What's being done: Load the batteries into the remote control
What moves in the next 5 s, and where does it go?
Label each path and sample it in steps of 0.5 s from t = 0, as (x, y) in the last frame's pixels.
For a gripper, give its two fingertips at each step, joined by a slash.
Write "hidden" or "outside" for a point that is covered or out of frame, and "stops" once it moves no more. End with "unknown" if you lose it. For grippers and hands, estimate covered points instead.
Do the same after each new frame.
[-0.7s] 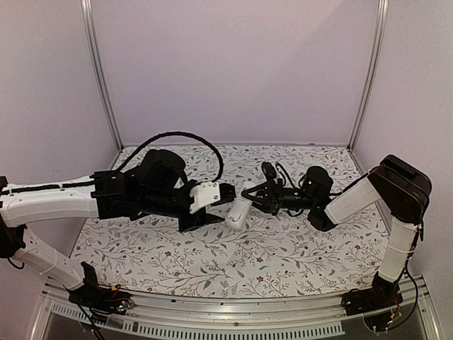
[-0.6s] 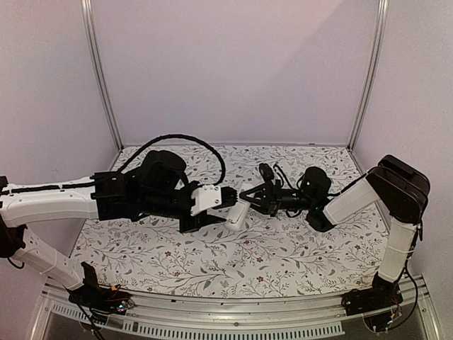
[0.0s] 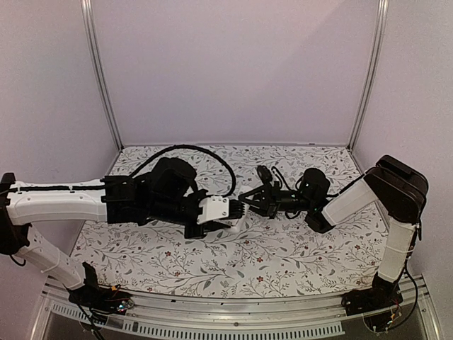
white remote control: (240, 210) (239, 211) (239, 212) (239, 214) (239, 215) (239, 217) (241, 218) (241, 213) (246, 202) (251, 193) (251, 192)
robot's left gripper: (230, 218)/(230, 228) (231, 224)/(231, 229) (233, 225)/(233, 228) (233, 228)/(232, 234) (232, 231)/(231, 239) (235, 234)/(233, 242) (235, 239)/(233, 246) (229, 235)/(227, 248) (205, 186)/(225, 217) (230, 195)/(255, 212) (240, 193)/(258, 203)
robot's right gripper: (240, 199)/(239, 202) (239, 200)/(238, 203) (239, 201)/(238, 203) (238, 203)/(238, 206) (238, 203)/(238, 206) (239, 204)/(239, 207) (240, 206)/(240, 209) (241, 202)/(242, 205) (248, 195)/(249, 197) (250, 185)/(252, 186) (250, 184)/(252, 185)

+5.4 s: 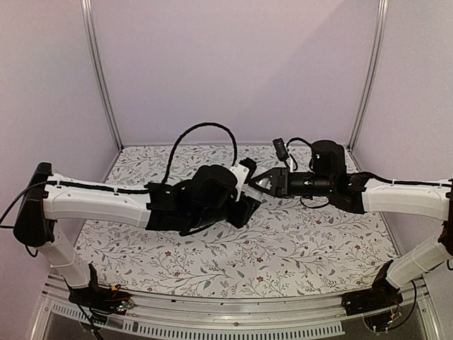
white remote control: (252, 191) (254, 185) (259, 186) (258, 187) (257, 199) (261, 219) (259, 223) (256, 222) stops
robot's left gripper: (245, 196)/(258, 203) (249, 188)/(258, 197) (259, 190)/(263, 200) (254, 188)/(259, 198) (193, 160)/(211, 172) (167, 174)/(192, 177) (167, 177)/(193, 181) (167, 181)/(193, 185) (171, 176)/(198, 180) (168, 146)/(195, 145) (158, 177)/(182, 173)
robot's right gripper: (249, 183)/(255, 185) (251, 174)/(254, 173) (259, 170)/(253, 165) (255, 166)/(251, 162) (243, 176)/(249, 174) (245, 208)/(254, 202) (242, 215)/(252, 207) (240, 216)/(250, 209) (234, 219)/(248, 210) (267, 167)/(290, 164) (299, 188)/(320, 189)

